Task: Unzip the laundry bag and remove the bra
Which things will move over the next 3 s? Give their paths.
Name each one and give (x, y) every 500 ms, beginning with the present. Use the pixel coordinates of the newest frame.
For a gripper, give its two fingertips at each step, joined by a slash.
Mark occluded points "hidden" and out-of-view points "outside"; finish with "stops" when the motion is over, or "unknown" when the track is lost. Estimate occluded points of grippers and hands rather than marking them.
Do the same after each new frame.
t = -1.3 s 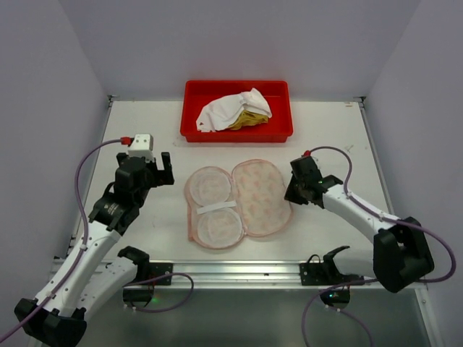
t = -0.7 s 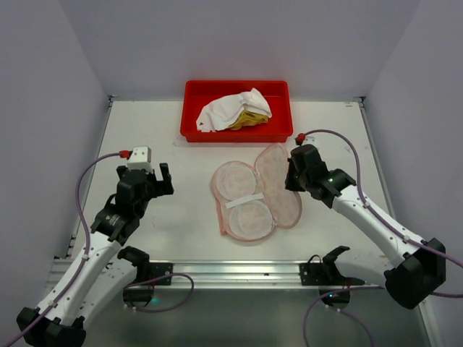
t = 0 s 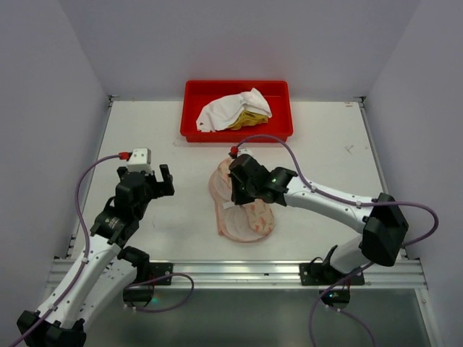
robot's left gripper: (144, 178)/(171, 176) (148, 178)/(174, 178) (154, 176)/(180, 176) (154, 168)/(180, 165) (97, 152)/(129, 145) (73, 173)/(107, 166) (81, 176)/(114, 169)
robot's right gripper: (233, 199)/(233, 199) (215, 214)/(218, 214) (201, 204)/(222, 200) (308, 142)/(330, 154) (351, 157)/(379, 166) (359, 190)/(390, 190) (357, 191)/(388, 191)

